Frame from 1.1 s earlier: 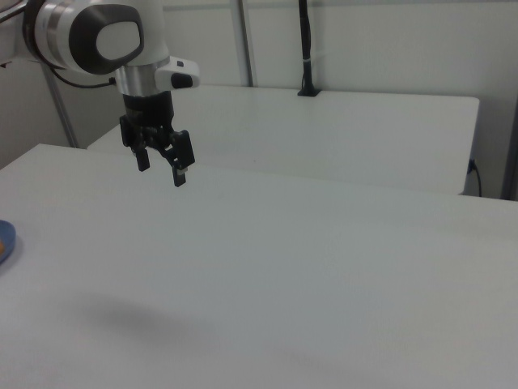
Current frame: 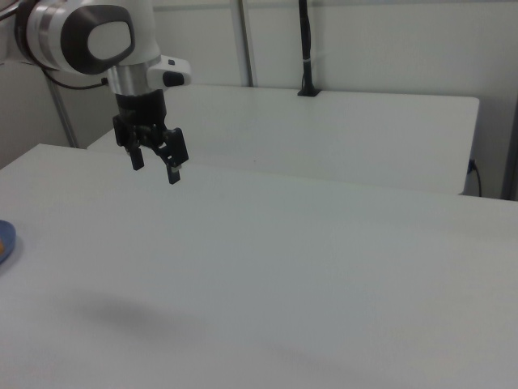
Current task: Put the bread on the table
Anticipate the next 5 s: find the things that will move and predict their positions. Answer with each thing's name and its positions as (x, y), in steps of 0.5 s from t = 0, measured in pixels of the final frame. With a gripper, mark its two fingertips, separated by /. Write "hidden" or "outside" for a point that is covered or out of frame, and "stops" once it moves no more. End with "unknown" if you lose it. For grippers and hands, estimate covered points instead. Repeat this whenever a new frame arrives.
golden bread loaf: (1, 247) (1, 247) (1, 247) (1, 247) (1, 247) (1, 247) (1, 246) (0, 244) (0, 241) (27, 232) (74, 217)
black robot gripper: (138, 168)/(174, 182) (61, 160)/(98, 171) (19, 156)/(57, 165) outside outside outside outside outside outside outside outside

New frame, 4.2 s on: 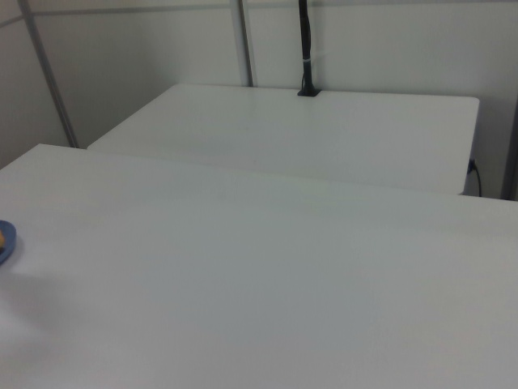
golden bread loaf: (0, 240) (46, 226) (93, 212) (156, 213) (270, 259) (316, 299) (353, 337) (361, 348) stops
black robot gripper: outside outside outside (145, 209)/(158, 215) (258, 255)/(274, 262) (303, 296)/(321, 303) (338, 336)/(359, 344) (341, 333)/(379, 344) (314, 309)/(366, 322) (231, 256)/(274, 269) (147, 203)/(183, 215)

